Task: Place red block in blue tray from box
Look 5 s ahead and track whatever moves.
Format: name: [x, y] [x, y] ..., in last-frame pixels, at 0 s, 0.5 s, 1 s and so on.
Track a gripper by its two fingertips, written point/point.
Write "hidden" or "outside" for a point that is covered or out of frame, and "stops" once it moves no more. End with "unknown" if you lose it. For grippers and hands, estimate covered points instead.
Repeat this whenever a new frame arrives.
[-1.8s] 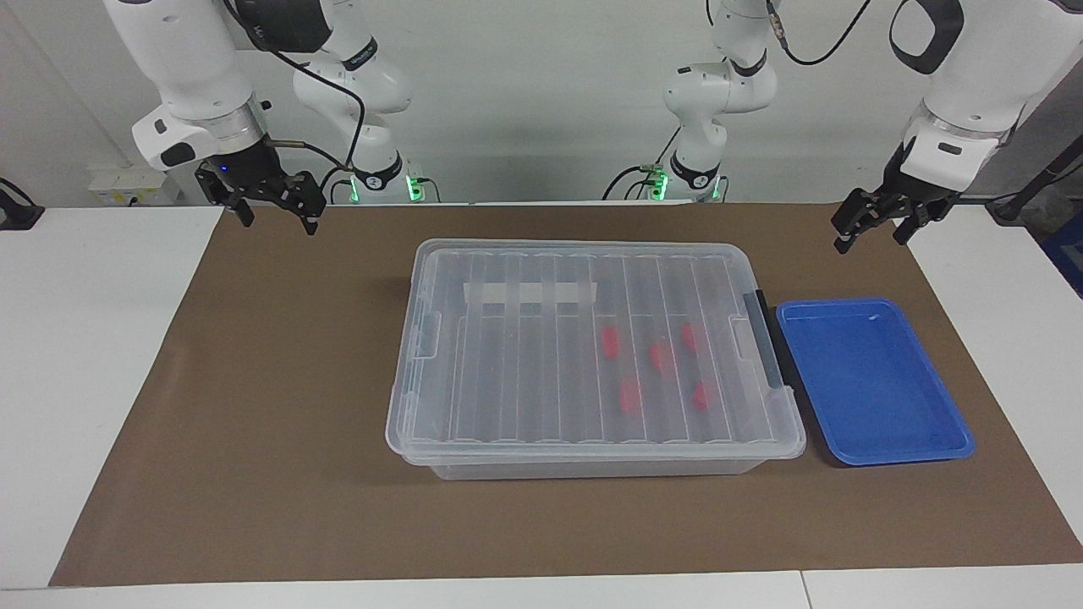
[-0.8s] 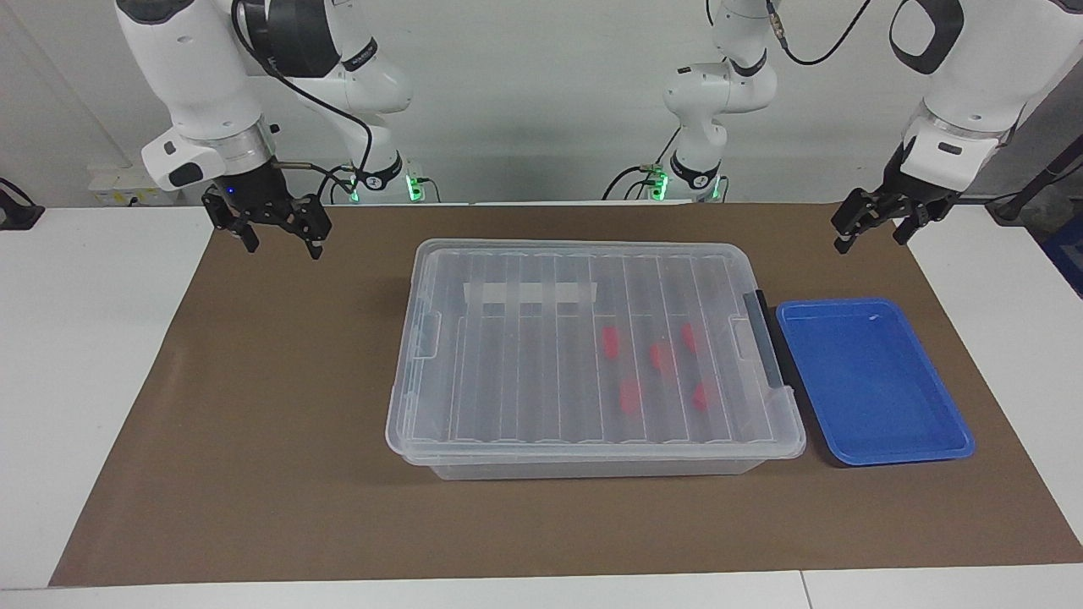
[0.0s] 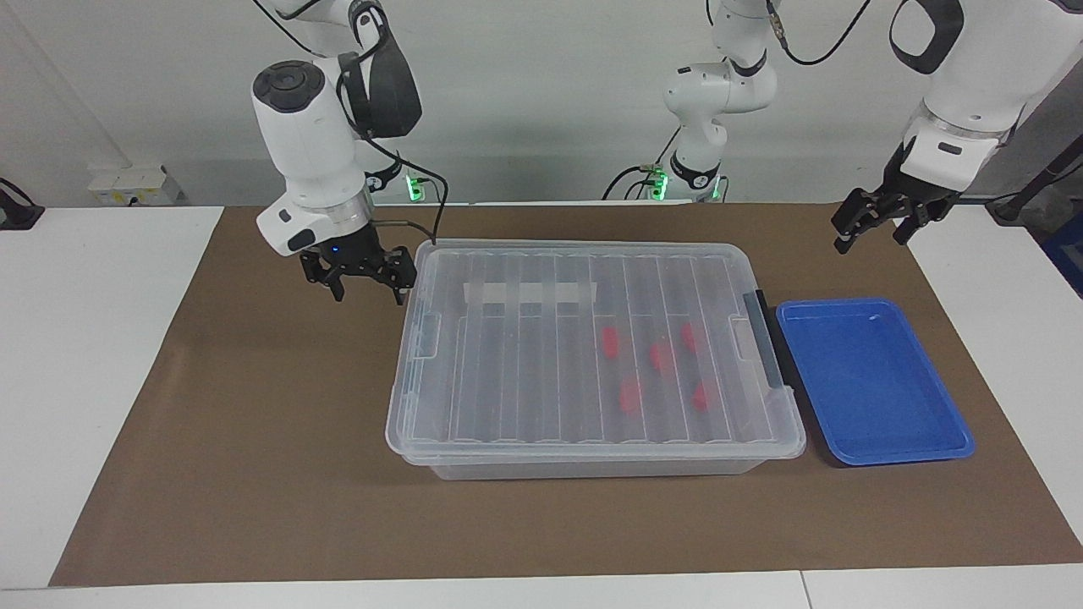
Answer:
clear plastic lid: [591, 347] [591, 347] [583, 347] [544, 347] [500, 348] [459, 347] [439, 347] stops
robot's left gripper: [846, 248]/[900, 239] [846, 248]/[900, 239] [846, 248]/[900, 239] [845, 248]/[899, 239] [848, 261]/[891, 243] [775, 292]/[814, 270] [690, 333]/[734, 314] [669, 332]/[711, 315] [643, 355]/[684, 340] [638, 358]/[680, 347] [643, 361]/[685, 352]
robot's right gripper: [345, 298]/[400, 302] [366, 309]/[420, 311] [362, 314]/[415, 311] [320, 324]/[374, 316] [278, 330]/[334, 317] [242, 333]/[297, 314] [224, 333]/[279, 312] [223, 329]/[279, 310] [252, 288]/[310, 283] [270, 265]/[329, 270] [249, 222]/[310, 230]

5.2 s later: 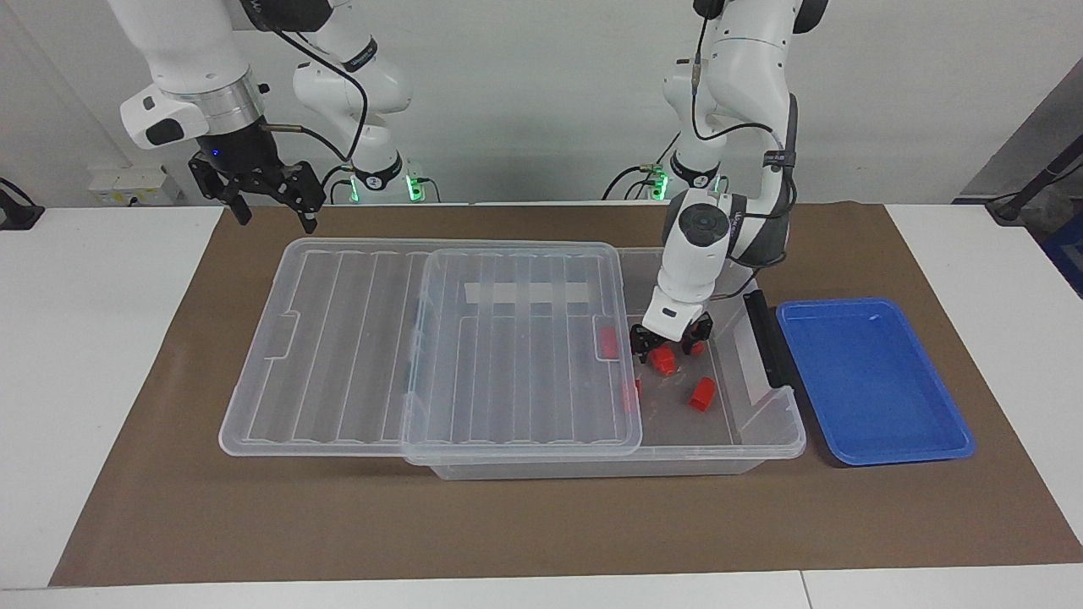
clear plastic lid: [437, 347] [437, 347] [437, 347] [437, 347] [437, 347] [437, 347] [437, 347] [437, 347] [437, 347] [447, 347] [480, 347]
red block: [662, 357] [667, 359] [686, 329] [744, 291] [850, 268] [910, 302] [906, 321] [879, 353] [866, 361] [855, 365] [846, 365]
robot's left gripper: [644, 361]/[683, 353] [654, 361]/[669, 358] [673, 329]/[690, 325] [728, 286]/[747, 280] [862, 261]/[882, 258] [905, 299]/[924, 296] [875, 327]/[893, 325] [862, 352]/[879, 350] [853, 361]/[869, 359] [842, 365]/[858, 363] [836, 366]/[852, 365]
robot's right gripper: [249, 220]/[309, 228] [253, 213]/[312, 222] [250, 212]/[310, 222] [250, 212]/[310, 222] [251, 213]/[311, 222] [232, 228]/[290, 239] [192, 279]/[247, 292] [207, 320]/[230, 326] [228, 338]/[229, 338] [260, 341]/[260, 341] [294, 341]/[294, 341]

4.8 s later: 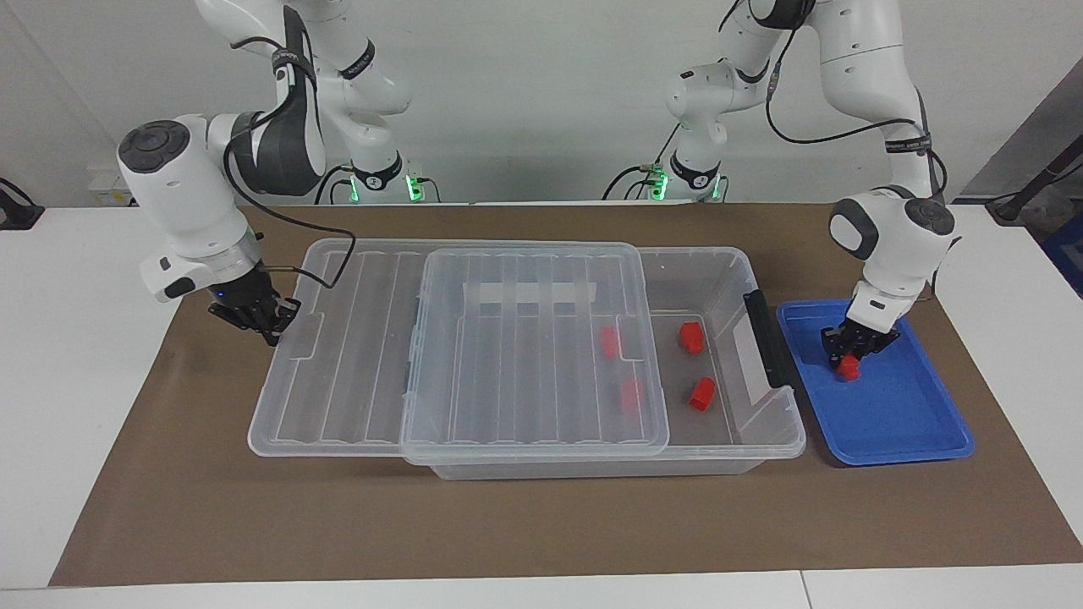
clear plastic lid: [464, 347] [501, 347] [541, 347] [577, 347] [583, 347] stops
robot's left gripper: [836, 366]/[852, 365] [827, 366]/[856, 363] [828, 364]/[857, 362] [861, 303]/[894, 302] [872, 260]/[922, 258] [825, 262]/[879, 263] [806, 252]/[860, 251] [792, 266]/[848, 270] [790, 261]/[847, 266] [790, 257]/[846, 262] [803, 254]/[859, 257]
robot's right gripper: [278, 341]/[278, 341] [313, 340]/[314, 340] [351, 336]/[352, 336] [384, 330]/[385, 330] [394, 328]/[394, 328] [396, 328]/[397, 328] [391, 320]/[392, 320] [330, 295]/[331, 295] [284, 261]/[325, 265] [250, 223]/[313, 229] [255, 222]/[317, 229]

